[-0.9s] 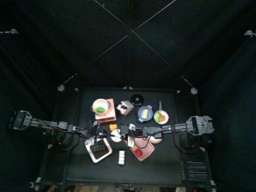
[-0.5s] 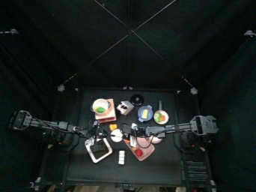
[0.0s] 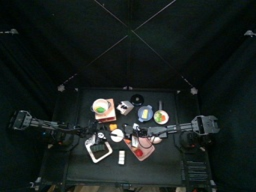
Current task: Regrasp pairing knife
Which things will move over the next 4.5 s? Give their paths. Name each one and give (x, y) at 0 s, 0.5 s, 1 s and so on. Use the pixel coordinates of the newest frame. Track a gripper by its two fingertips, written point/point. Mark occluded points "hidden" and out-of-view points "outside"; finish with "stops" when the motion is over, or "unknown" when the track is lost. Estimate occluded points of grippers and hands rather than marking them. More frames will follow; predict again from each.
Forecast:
robot's left gripper: (110, 132)/(108, 141) (108, 127)/(110, 136) (106, 127)/(106, 137) (114, 118)/(114, 129) (110, 127)/(109, 137) (115, 133)/(113, 143) (116, 135)/(114, 145) stops

